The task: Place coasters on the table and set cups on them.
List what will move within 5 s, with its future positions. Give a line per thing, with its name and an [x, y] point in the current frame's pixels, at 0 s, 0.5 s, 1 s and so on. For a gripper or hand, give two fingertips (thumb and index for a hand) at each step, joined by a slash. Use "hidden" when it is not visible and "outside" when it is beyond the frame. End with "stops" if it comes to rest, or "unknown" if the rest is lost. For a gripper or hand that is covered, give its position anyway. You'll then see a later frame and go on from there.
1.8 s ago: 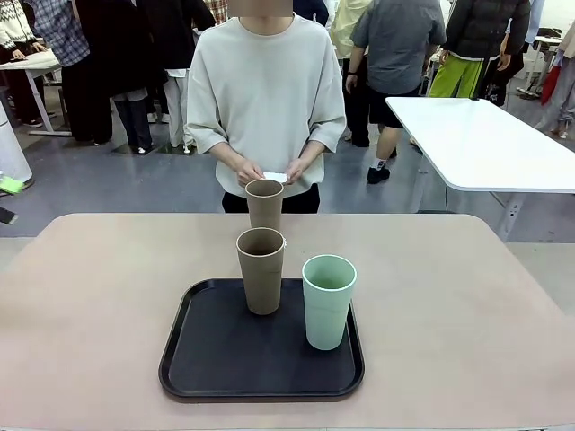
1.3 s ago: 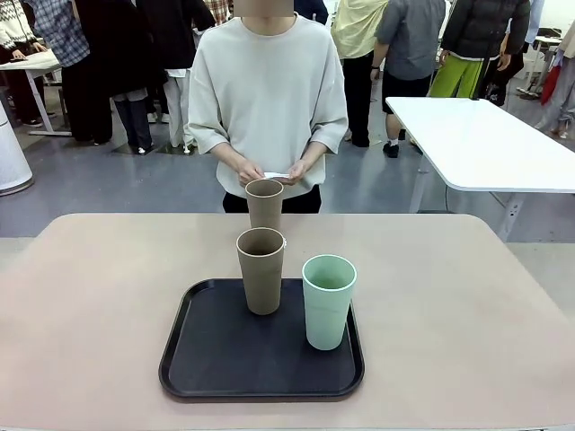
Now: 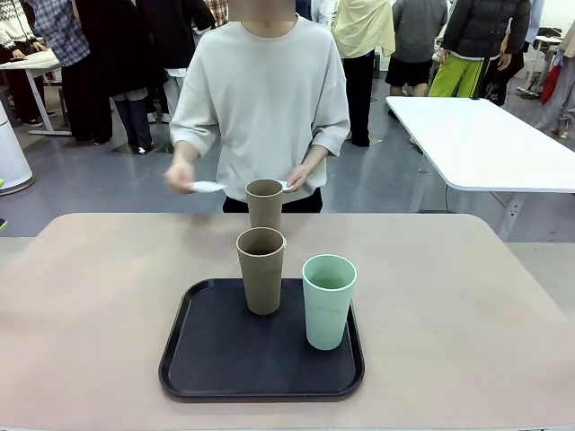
white scalloped coaster: [206, 187] [145, 229] [109, 255] [109, 255] [109, 255] [109, 255] [109, 255] [109, 255] [109, 255] [109, 255] hidden
hand on the left: [194, 186]/[188, 192] [136, 226]/[127, 226] [161, 221]/[154, 225] [253, 180]/[251, 193] [258, 183]/[253, 192] [257, 183]/[253, 193] [262, 183]/[257, 192] [269, 183]/[263, 192] stops
hand on the right: [287, 184]/[287, 190] [292, 182]/[289, 189] [289, 181]/[287, 188] [278, 181]/[280, 188] [275, 180]/[275, 189] [274, 180]/[275, 189] [279, 183]/[280, 190] [284, 185]/[283, 192] stops
robot's left gripper: outside/[3, 228] outside/[3, 228] outside/[3, 228] outside/[3, 228] outside/[3, 228] [2, 182]/[10, 205] [51, 179]/[58, 163] [96, 241]/[110, 204] [97, 248]/[111, 211] [131, 260]/[145, 225] [176, 271]/[189, 242]

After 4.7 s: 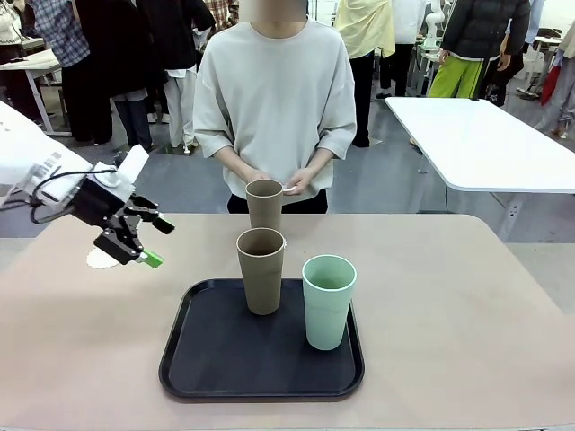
robot's left gripper: [156, 262]/[168, 230] [188, 284]/[198, 254] [209, 293]/[215, 260] [209, 295]/[216, 262] [223, 278]/[225, 250] [235, 282]/[237, 254] [242, 288]/[245, 258] [250, 296]/[254, 267] [263, 303]/[268, 272] [276, 291]/[277, 285] [269, 299]/[273, 274]

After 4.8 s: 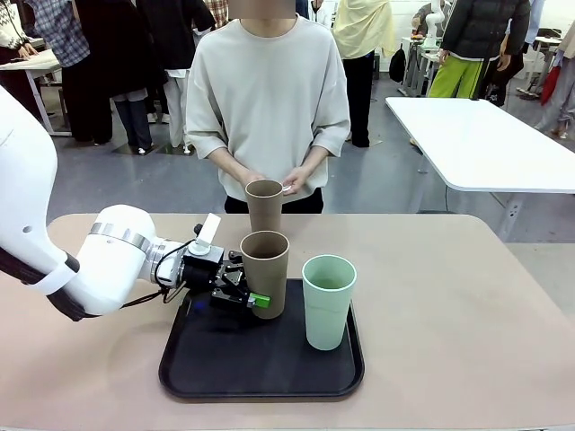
brown cup: [266, 273] [255, 254] [236, 221] [217, 187] [176, 171] [131, 159] [92, 149] [77, 148] [72, 158] [67, 169] [68, 187]
robot's left gripper: [270, 300]/[275, 275] [260, 282]/[265, 259] [227, 231]/[236, 206] [219, 214]/[229, 190] [218, 212]/[228, 189] [154, 208]/[168, 186] [94, 173]/[102, 156] [84, 174]/[94, 160] [84, 177]/[94, 162] [76, 189]/[90, 174] [74, 214]/[88, 198]

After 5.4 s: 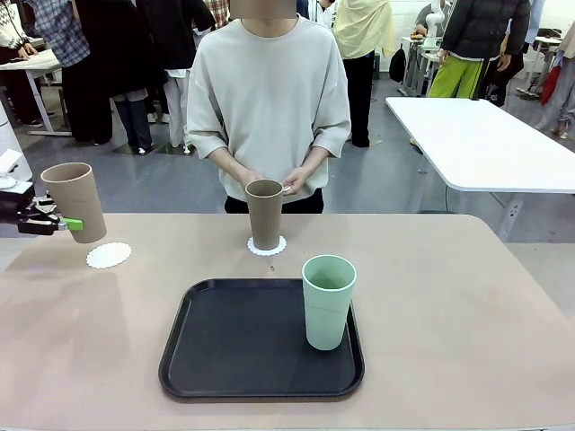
brown cup: [76, 201] [91, 220] [93, 223] [93, 223] [91, 222] [90, 223] [92, 225] stops
robot's left gripper: [81, 227]/[92, 210] [93, 244]/[103, 227] [100, 246]/[108, 230] [101, 244]/[109, 230] [94, 243]/[102, 228] [94, 243]/[103, 229] [96, 247]/[105, 231] [97, 248]/[107, 232] [97, 250]/[108, 231] [97, 254]/[108, 234] [98, 257]/[110, 237]

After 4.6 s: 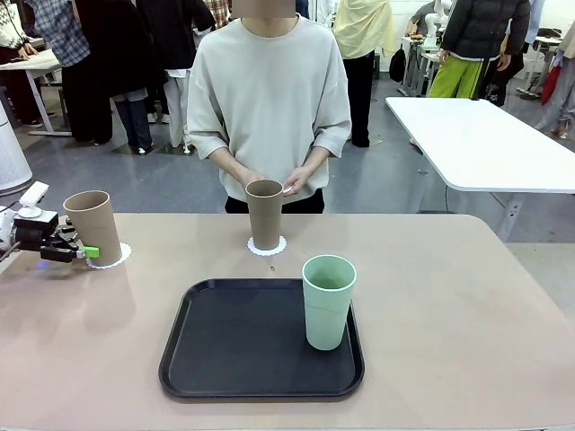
robot's left gripper: [97, 254]/[108, 234] [99, 258]/[110, 238] [95, 262]/[106, 240] [84, 257]/[96, 235] [83, 257]/[95, 235] [80, 258]/[91, 235] [61, 248]/[72, 223] [13, 215]/[26, 186] outside/[8, 168] [4, 206]/[28, 170] outside/[23, 171]

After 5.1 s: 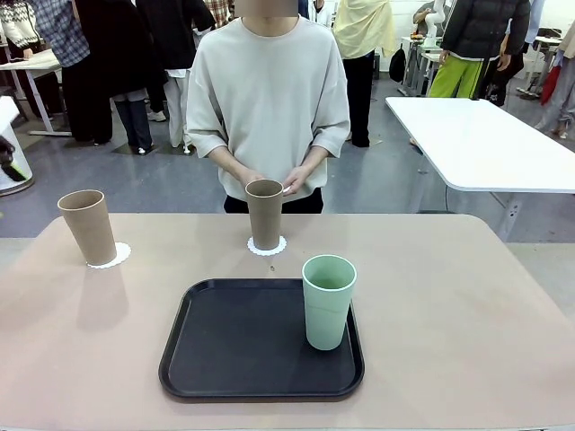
white scalloped coaster: [275, 189] [275, 189] [274, 189] [274, 189] [274, 189] [273, 189] [273, 189] [300, 195] [346, 207] [407, 234] [436, 251]
hand on the right: [283, 185]/[283, 193] [283, 184]/[283, 193] [282, 184]/[282, 192] [282, 183]/[282, 192] [282, 183]/[282, 192] [283, 184]/[282, 193] [283, 184]/[282, 192] [308, 191]/[312, 196] [351, 201]/[361, 203] [409, 231]/[420, 223] [408, 220]/[420, 212]
robot's left gripper: outside/[22, 180] outside outside outside outside outside outside outside outside stops

